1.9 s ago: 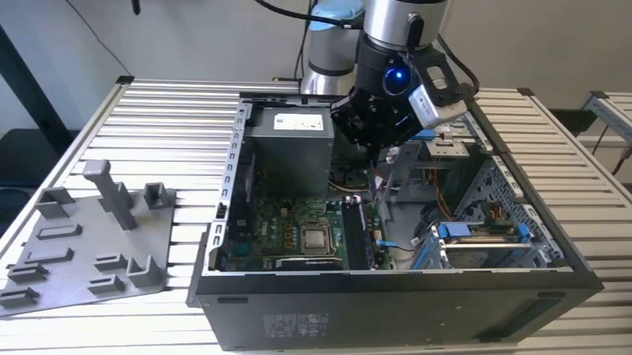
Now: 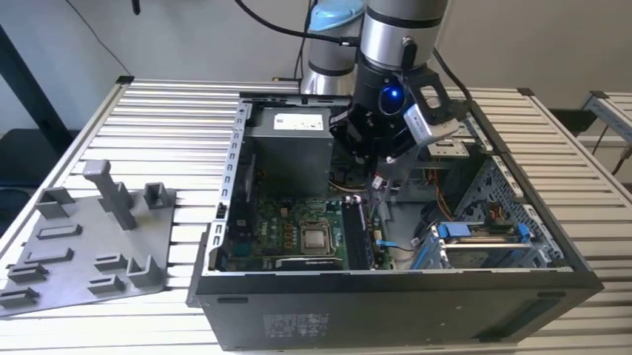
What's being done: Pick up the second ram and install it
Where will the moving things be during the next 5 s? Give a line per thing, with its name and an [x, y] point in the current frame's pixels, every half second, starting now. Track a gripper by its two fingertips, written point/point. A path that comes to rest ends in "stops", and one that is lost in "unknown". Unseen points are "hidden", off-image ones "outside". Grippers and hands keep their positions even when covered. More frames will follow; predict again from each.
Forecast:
gripper: [369, 172]/[366, 172] [368, 177]/[366, 177] [368, 185]/[366, 185] [368, 191]/[365, 191] [365, 195]/[363, 195] [361, 199]/[359, 199] [359, 203]/[356, 203] [358, 206]/[355, 206] [356, 210]/[354, 210] stops

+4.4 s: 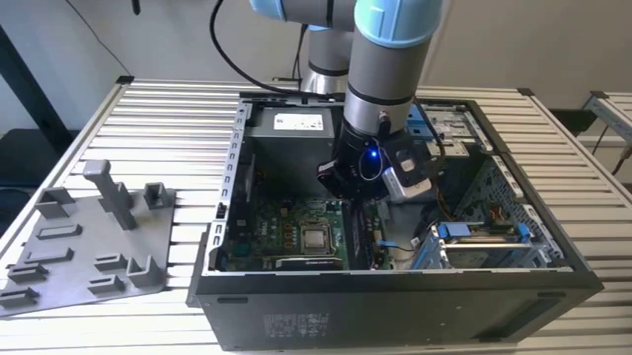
gripper: [356, 210]/[354, 210] [356, 213]/[353, 213] [355, 218]/[353, 218] stops

